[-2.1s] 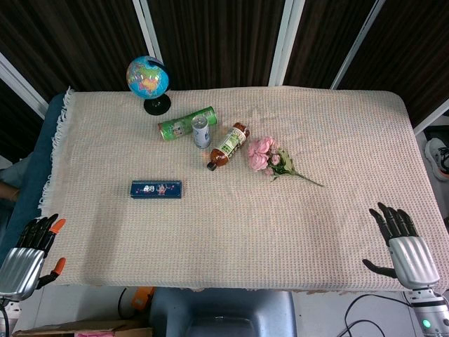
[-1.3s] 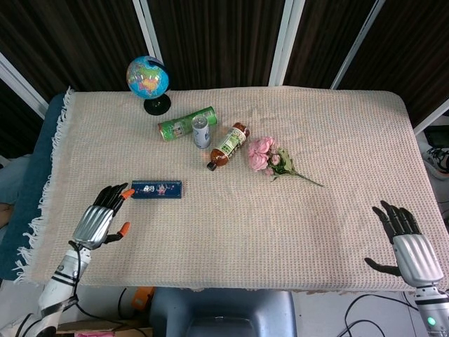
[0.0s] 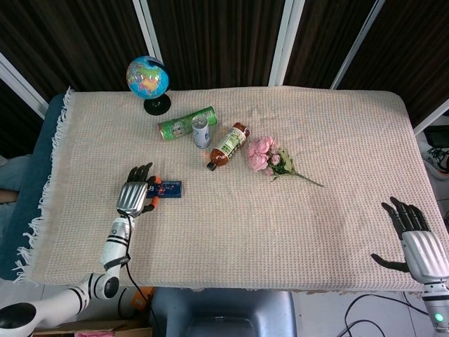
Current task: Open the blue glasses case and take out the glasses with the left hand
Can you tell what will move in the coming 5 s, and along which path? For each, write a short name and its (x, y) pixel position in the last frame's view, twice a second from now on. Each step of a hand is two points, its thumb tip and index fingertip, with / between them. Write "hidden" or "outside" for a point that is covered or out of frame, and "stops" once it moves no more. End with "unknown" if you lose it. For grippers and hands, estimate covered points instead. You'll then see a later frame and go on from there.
blue glasses case: (156, 190) (159, 190) (160, 194) (163, 185) (164, 185) (164, 185) (162, 186) (153, 199) (146, 219) (154, 230) (165, 234)
thin-framed glasses: hidden hidden hidden (157, 195) (157, 195) (157, 195) (157, 197) (154, 206) (154, 220) (163, 226) (171, 224)
left robot hand: (156, 197)/(160, 181) (156, 194)/(162, 183) (158, 191)/(163, 186) (164, 183)/(166, 159) (158, 180)/(163, 172) (139, 193)/(146, 185) (133, 199)/(139, 194) (135, 217)/(141, 213) (145, 242)/(153, 235) (161, 253)/(173, 239) (175, 247)/(188, 233)
right robot hand: (371, 255)/(382, 204) (370, 255)/(382, 204) (373, 255)/(384, 203) (375, 254)/(388, 202) (373, 257)/(385, 204) (371, 258)/(381, 205) (370, 258)/(379, 206) (370, 259)/(379, 207) (372, 261)/(382, 208) (376, 262)/(389, 209) (382, 262)/(398, 208)

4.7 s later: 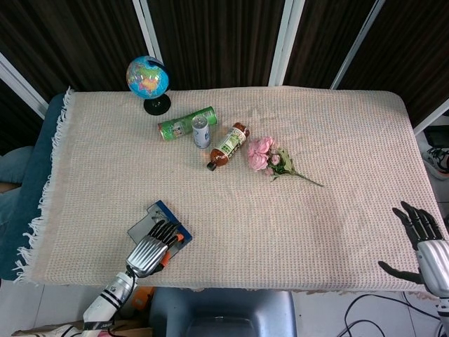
blue glasses case: (160, 232) (169, 234) (180, 229) (181, 227) (181, 227) (181, 227) (181, 227) (181, 227) (180, 227) (179, 225) (178, 220)
thin-framed glasses: (168, 227) (173, 222) (177, 214) (179, 213) (179, 213) (179, 213) (179, 213) (179, 213) (180, 214) (180, 212) (179, 206)
left robot hand: (168, 253)/(182, 238) (180, 243)/(193, 229) (184, 226)/(196, 211) (185, 226)/(195, 211) (177, 212)/(182, 196) (176, 211)/(181, 199) (176, 211)/(180, 201) (176, 211)/(181, 202) (178, 210)/(182, 202) (179, 209)/(182, 200) (177, 203)/(181, 195)
right robot hand: (379, 263)/(393, 209) (384, 262)/(401, 208) (387, 261)/(404, 207) (385, 261)/(401, 207) (380, 260)/(393, 206) stops

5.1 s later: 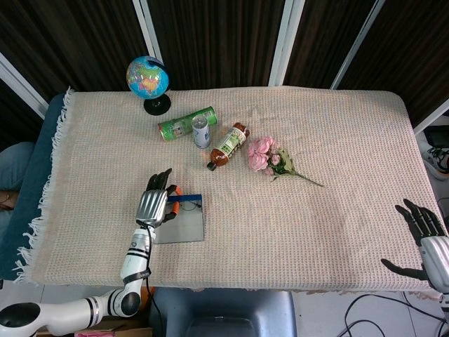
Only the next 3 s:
blue glasses case: (177, 218) (176, 213) (176, 211) (173, 204) (160, 195) stops
thin-framed glasses: (179, 205) (178, 202) (180, 230) stops
left robot hand: (177, 202)/(180, 194) (175, 197)/(179, 189) (174, 195)/(177, 187) (170, 187)/(173, 180) (157, 180)/(159, 173) (154, 195)/(154, 165) (99, 256)/(104, 220)
right robot hand: (381, 260)/(395, 206) (380, 260)/(394, 206) (381, 259)/(396, 205) (382, 260)/(398, 206) (383, 258)/(399, 204) (380, 260)/(393, 207) (368, 262)/(376, 209)

